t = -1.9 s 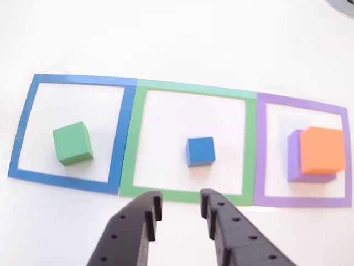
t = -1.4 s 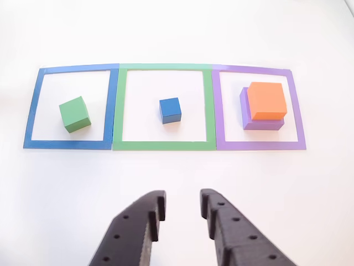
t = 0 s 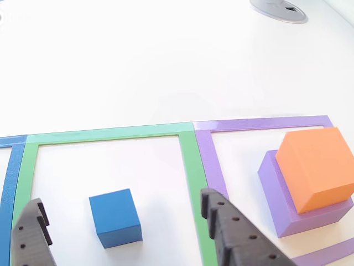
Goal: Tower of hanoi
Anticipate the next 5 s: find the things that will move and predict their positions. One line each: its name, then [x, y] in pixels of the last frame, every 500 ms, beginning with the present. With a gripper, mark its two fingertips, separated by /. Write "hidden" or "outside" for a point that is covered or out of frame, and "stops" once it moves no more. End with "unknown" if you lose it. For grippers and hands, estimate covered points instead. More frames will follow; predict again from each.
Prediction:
small blue cube: [116, 218] [116, 218] [141, 207] [152, 205] [163, 204] [174, 203] stops
orange block: [316, 169] [352, 161] [353, 158] [337, 165] [320, 172] [303, 179] [317, 196] [338, 205] hidden hidden hidden
black two-finger gripper: [37, 201]/[205, 192] [37, 201]/[205, 192] [65, 196]/[205, 192] [89, 195]/[206, 192] [114, 193]/[206, 192] [139, 192]/[207, 192] stops

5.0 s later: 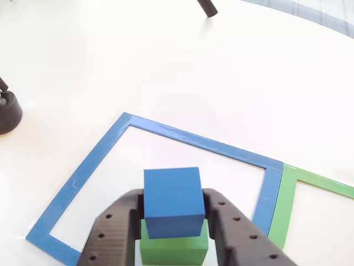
small blue cube: [174, 202] [171, 203] [152, 264] [113, 222] [73, 179] [41, 145] hidden hidden hidden hidden hidden
orange block: hidden hidden hidden hidden hidden [221, 118] [187, 145] [152, 172] [121, 192] [108, 188] [112, 205]
black two-finger gripper: [139, 192]/[207, 192] [130, 192]/[205, 192] [80, 194]/[205, 192] [113, 194]/[205, 192] [146, 194]/[205, 192] [161, 196]/[205, 192] [104, 203]/[205, 192] [46, 210]/[205, 192] [0, 216]/[205, 192] stops

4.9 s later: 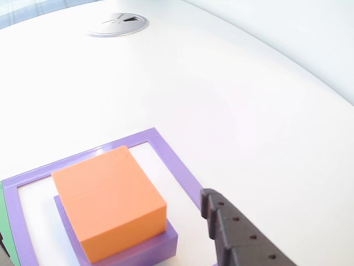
orange block: [110, 203] [122, 210] [144, 203] [150, 199] [152, 197] stops
black two-finger gripper: [0, 218]/[205, 192] [1, 216]/[205, 192] [21, 207]/[205, 192] [91, 193]/[206, 192] [95, 193]/[207, 192] stops

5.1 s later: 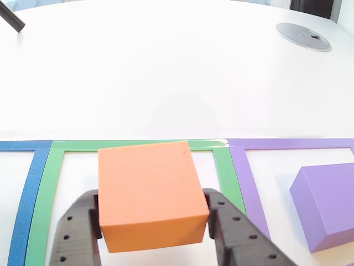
small blue cube: hidden hidden hidden hidden hidden hidden [121, 131] [134, 125] [108, 136] [91, 212] [91, 211]
orange block: [152, 197] [152, 197] [147, 210] [142, 224] [150, 219] [178, 188] [205, 157] [223, 150] [239, 167] [260, 249] [283, 257]
black two-finger gripper: [95, 193]/[207, 192] [95, 193]/[207, 192] [85, 194]/[206, 192] [75, 195]/[206, 192] [85, 195]/[205, 192] [125, 195]/[205, 192] [165, 195]/[205, 192] [173, 194]/[205, 192] [54, 198]/[205, 192] [28, 203]/[205, 192] [28, 203]/[205, 192]

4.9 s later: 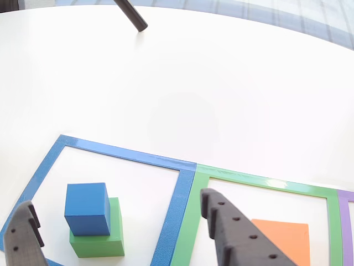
small blue cube: [88, 209] [102, 217] [116, 214] [132, 217] [151, 214] [164, 202] [174, 207] stops
orange block: [277, 255] [309, 265] [328, 265] [346, 265] [353, 265] [353, 265] [353, 265] hidden hidden hidden [101, 178]
black two-finger gripper: [28, 203]/[205, 192] [28, 203]/[205, 192] [28, 203]/[205, 192] [33, 202]/[205, 192] [68, 196]/[205, 192] [113, 192]/[205, 192] [139, 192]/[207, 192] stops

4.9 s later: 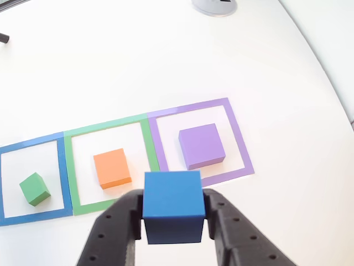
small blue cube: [174, 207] [174, 207] [174, 207] [174, 207] [174, 207] [174, 207] [188, 188] [206, 164] [224, 141] [258, 128] [301, 142]
orange block: [112, 168] [56, 217] [0, 265] hidden hidden hidden hidden hidden [110, 161] [152, 137] [206, 129]
black two-finger gripper: [139, 192]/[207, 192] [139, 192]/[207, 192] [139, 192]/[207, 192] [139, 192]/[207, 192] [139, 192]/[207, 192] [139, 192]/[207, 192] [148, 193]/[206, 192] [159, 194]/[206, 192] [170, 194]/[205, 192] stops

